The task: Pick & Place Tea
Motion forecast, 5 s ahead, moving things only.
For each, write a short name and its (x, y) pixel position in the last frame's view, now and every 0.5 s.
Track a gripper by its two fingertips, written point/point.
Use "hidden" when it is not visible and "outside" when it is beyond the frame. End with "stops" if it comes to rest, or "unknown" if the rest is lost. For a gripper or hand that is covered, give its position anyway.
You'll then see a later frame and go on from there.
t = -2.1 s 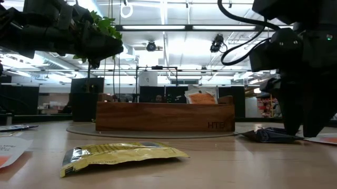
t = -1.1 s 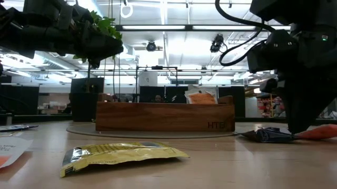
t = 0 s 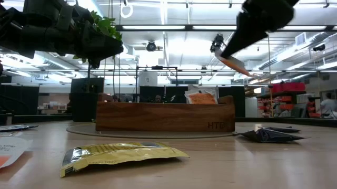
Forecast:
white and orange tea packet: (233, 64) (211, 79) (200, 85) (202, 83) (204, 91) (204, 98) (205, 100) (205, 102) stops
robot's left gripper: (124, 50)/(122, 44) (124, 50)/(121, 45) (123, 52)/(121, 47) (123, 54)/(121, 49) (123, 54)/(121, 49) (123, 54)/(121, 49) (123, 54)/(121, 49) (123, 54)/(121, 49) (119, 50)/(114, 42) (99, 49)/(89, 39) (70, 51)/(55, 35)
robot's right gripper: (219, 56)/(219, 56) (198, 63)/(198, 63) (190, 68)/(190, 68) (195, 72)/(195, 72) (195, 79)/(195, 79) (195, 87)/(195, 86) (195, 93)/(195, 83) (193, 69)/(195, 61) (197, 53)/(200, 49) (229, 18)/(228, 25) (239, 26)/(238, 32)

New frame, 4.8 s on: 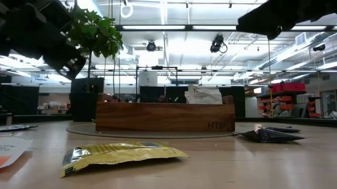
white and orange tea packet: (5, 151) (5, 151) (5, 151) (5, 146) (4, 149) (5, 145) (31, 106) (94, 71) (143, 59) (152, 62) (153, 63)
robot's left gripper: (81, 55)/(68, 43) (54, 69)/(39, 52) (27, 108)/(10, 89) outside outside outside (33, 94)/(32, 93) (106, 67)/(106, 67) (145, 51)/(145, 51) (150, 54)/(150, 54) (150, 55)/(150, 54)
robot's right gripper: (238, 21)/(236, 28) (240, 28)/(238, 34) (242, 34)/(240, 39) (243, 36)/(240, 40) (243, 36)/(240, 40) (243, 36)/(240, 40) (243, 34)/(241, 40) (241, 20)/(237, 34) (235, 9)/(229, 26) (190, 11)/(189, 27) (165, 18)/(165, 36)

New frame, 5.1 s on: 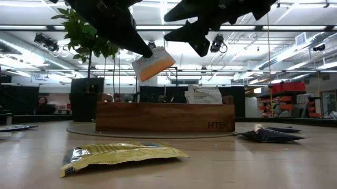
white and orange tea packet: (153, 64) (156, 61) (158, 60) (162, 59) (163, 58) (166, 67) (191, 54) (205, 66) (205, 79) (205, 87) (206, 94)
robot's left gripper: (151, 54)/(151, 54) (153, 52)/(153, 52) (155, 51)/(155, 51) (157, 48)/(157, 48) (161, 38)/(160, 37) outside outside outside (78, 0)/outside stops
robot's right gripper: (165, 20)/(165, 38) (160, 27)/(161, 44) (160, 35)/(162, 50) (162, 41)/(163, 48) (164, 46)/(164, 46) (168, 48)/(168, 48) (194, 35)/(194, 35) (212, 52)/(212, 52) (207, 64)/(207, 64) (207, 79)/(207, 79) (208, 89)/(208, 89)

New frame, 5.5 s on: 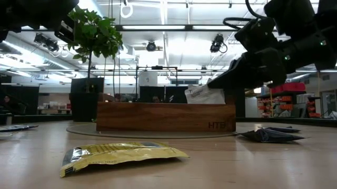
robot's left gripper: outside (79, 1)/outside (79, 3)/outside (79, 5)/(74, 1) (80, 6)/(75, 2) (81, 11)/(76, 7) (83, 16)/(79, 12) (107, 62)/(106, 61) (101, 83)/(100, 83) (104, 97)/(104, 99) (111, 107)/(109, 112)
robot's right gripper: (207, 84)/(206, 84) (202, 78)/(201, 77) (209, 72)/(206, 73) (207, 85)/(204, 84) (210, 83)/(210, 83) (200, 45)/(198, 47) (202, 29)/(200, 33) (208, 37)/(207, 41) (209, 40)/(208, 44) stops

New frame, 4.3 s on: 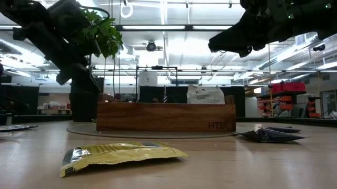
robot's left gripper: (101, 92)/(101, 93) (111, 99)/(110, 103) (112, 114)/(110, 119) (116, 118)/(113, 124) (115, 119)/(111, 125) (118, 113)/(113, 119) (116, 117)/(111, 122) (116, 123)/(112, 126) (114, 125)/(114, 125) (116, 120)/(116, 120) (116, 119)/(113, 121)
robot's right gripper: (209, 42)/(208, 45) (209, 42)/(208, 45) (208, 43)/(208, 47) (208, 44)/(208, 48) (209, 47)/(208, 50) (209, 48)/(208, 51) stops

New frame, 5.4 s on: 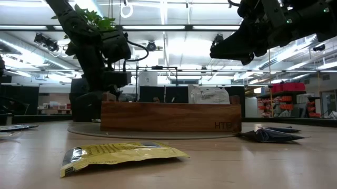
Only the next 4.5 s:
yellow tea packet: (105, 121) (105, 121) (105, 121) hidden hidden hidden (136, 98) (142, 91) (148, 81) (152, 75)
robot's left gripper: (120, 116)/(113, 122) (122, 115)/(116, 119) (119, 127)/(115, 129) (117, 126)/(117, 126) (120, 110)/(120, 110) (124, 94)/(124, 94) (133, 77)/(133, 77) (136, 73)/(136, 73) (141, 65)/(141, 65) (144, 59)/(144, 59)
robot's right gripper: (211, 51)/(210, 55) (211, 52)/(210, 56) (211, 53)/(210, 57) (211, 54)/(211, 57) (211, 54)/(211, 57) (199, 46)/(199, 49) (177, 43)/(178, 47) (162, 54)/(164, 57) (158, 65)/(160, 66) (157, 66)/(159, 67)

